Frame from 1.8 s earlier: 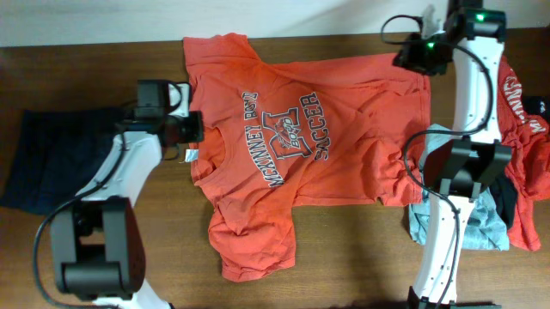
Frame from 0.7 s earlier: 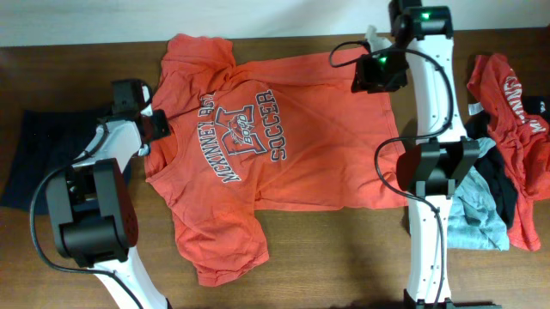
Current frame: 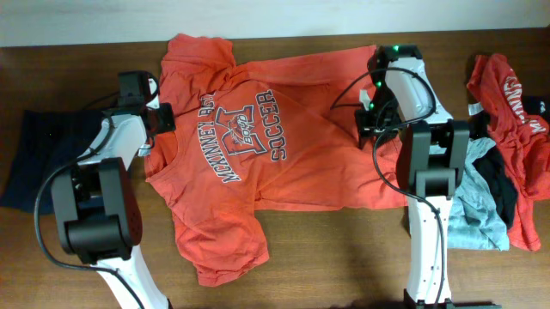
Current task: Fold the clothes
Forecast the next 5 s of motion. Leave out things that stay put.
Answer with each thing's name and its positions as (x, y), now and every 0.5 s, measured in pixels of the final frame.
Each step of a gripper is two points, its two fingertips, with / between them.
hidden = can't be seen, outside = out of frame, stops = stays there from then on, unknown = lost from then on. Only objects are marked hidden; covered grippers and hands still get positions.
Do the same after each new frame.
orange soccer T-shirt: (268, 149) (287, 149) (287, 149) (287, 149) (282, 150) (265, 154) (249, 158) stops
robot's left gripper: (160, 121)/(160, 121) (164, 126)/(164, 126) (186, 126)/(186, 126) (188, 140)/(194, 139) (212, 185)/(212, 185) (153, 183)/(153, 183) (153, 168)/(153, 168) (218, 138)/(221, 138) (262, 164)/(265, 166) (273, 180)/(276, 181) (274, 178)/(277, 180)
robot's right gripper: (362, 149)/(376, 149) (394, 152)/(409, 155) (372, 120)/(391, 122) (370, 119)/(394, 120) (370, 120)/(395, 122) (370, 123)/(395, 125) (370, 104)/(383, 104) (360, 96)/(378, 97) (360, 87)/(378, 89) (371, 83)/(389, 86) (369, 86)/(381, 88)

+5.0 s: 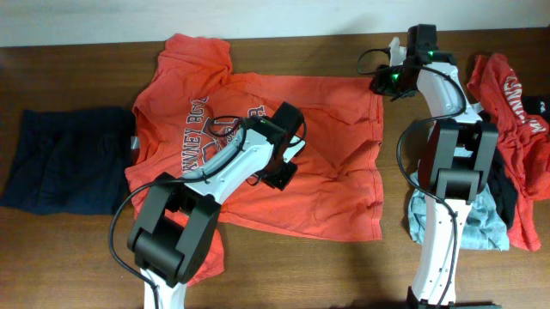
orange soccer T-shirt: (249, 158) (249, 158) (250, 156) (257, 153) stops
robot's left gripper: (274, 178)/(277, 180) (273, 178)/(278, 180) (272, 181)/(276, 183) (272, 181)/(276, 183) (267, 178)/(271, 181) (205, 128)/(226, 131) (200, 130)/(217, 132) (213, 121)/(217, 122) (218, 107)/(230, 111) (271, 97)/(276, 100) (284, 114)/(285, 114)
robot's right gripper: (369, 86)/(381, 88) (372, 84)/(374, 84) (380, 65)/(380, 65) (388, 52)/(388, 52) (390, 62)/(411, 78) (427, 80)/(460, 97) (382, 132)/(416, 143) (326, 169)/(358, 159) (332, 188)/(381, 170) (365, 223)/(372, 223) (359, 224)/(359, 224)

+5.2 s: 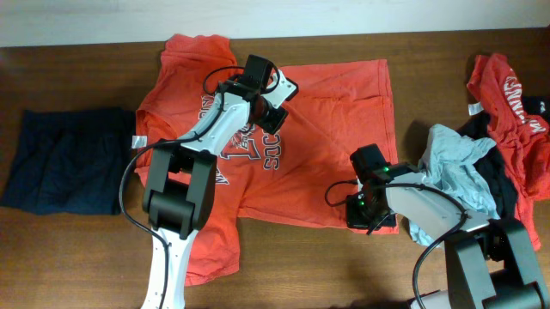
robot's left gripper: (280, 117)/(281, 118) (270, 116)/(271, 117) (262, 113)/(267, 116) (235, 102)/(249, 108) (216, 126)/(231, 129) (217, 131)/(231, 134) (206, 117)/(220, 120) (140, 87)/(156, 88) (123, 146)/(173, 143) (151, 180)/(193, 173) (152, 180)/(193, 173)
robot's right gripper: (359, 225)/(359, 225) (355, 245)/(355, 245) (353, 250)/(353, 250) (359, 182)/(359, 182) (373, 172)/(373, 172) (409, 166)/(409, 166) (379, 158)/(384, 159) (385, 148)/(393, 150) (382, 157)/(417, 163) stops

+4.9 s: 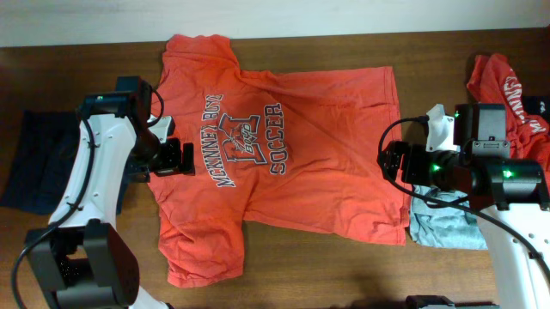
robot's left gripper: (151, 180)/(193, 173) (152, 180)/(193, 173) (152, 180)/(193, 173) (152, 179)/(193, 172) (161, 191)/(198, 183) (153, 245)/(192, 225) (182, 277)/(198, 264) (174, 283)/(198, 265) (162, 272)/(189, 251) (152, 293)/(180, 255) (165, 288)/(176, 270)

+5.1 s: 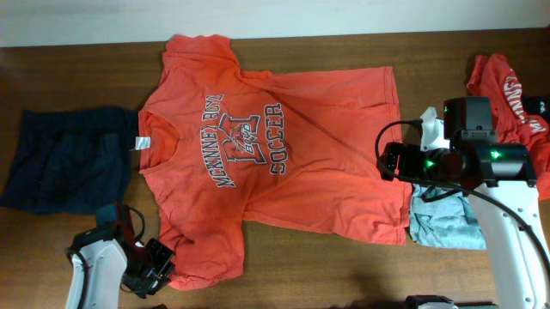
orange soccer T-shirt: (265, 155) (265, 155) (266, 152) (267, 149) (267, 149) (268, 150) (269, 152) (269, 147) (268, 139) (268, 133) (268, 131)
robot's left gripper: (169, 282)/(174, 275) (178, 269)/(178, 269) (152, 221)/(152, 221) (150, 217)/(150, 217) (150, 217)/(150, 217) (150, 217)/(150, 217) (152, 223)/(152, 223) (128, 203)/(128, 203) (129, 160)/(129, 160) (153, 122)/(153, 122) (142, 125)/(142, 125)
robot's right gripper: (378, 164)/(419, 172) (378, 164)/(419, 172) (379, 165)/(421, 173) (385, 191)/(423, 212) (384, 231)/(409, 254) (394, 231)/(397, 233) (394, 250)/(394, 250) (410, 228)/(410, 228) (402, 184)/(402, 184) (396, 146)/(397, 147) (404, 147)/(405, 148)

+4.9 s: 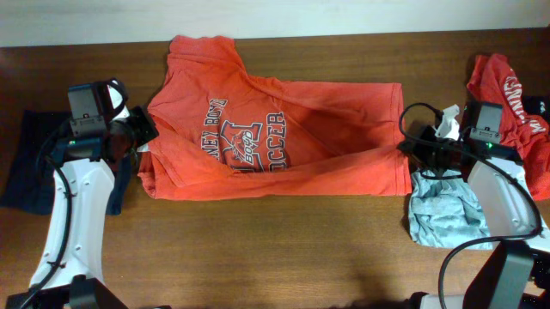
robot's left gripper: (145, 124)/(145, 124) (126, 131)/(147, 120) (160, 168)/(181, 161) (187, 186)/(205, 183) (189, 176)/(189, 176) (186, 125)/(186, 125) (182, 127)/(208, 125) (180, 151)/(195, 149) (189, 140)/(189, 140) (179, 114)/(202, 115) (180, 152)/(202, 151)
robot's right gripper: (401, 146)/(401, 146) (408, 146)/(414, 152) (395, 163)/(411, 176) (395, 163)/(411, 176) (395, 162)/(411, 175) (395, 161)/(411, 174) (395, 161)/(411, 174) (395, 161)/(411, 174) (395, 161)/(411, 174) (395, 160)/(412, 174) (384, 177)/(403, 189)

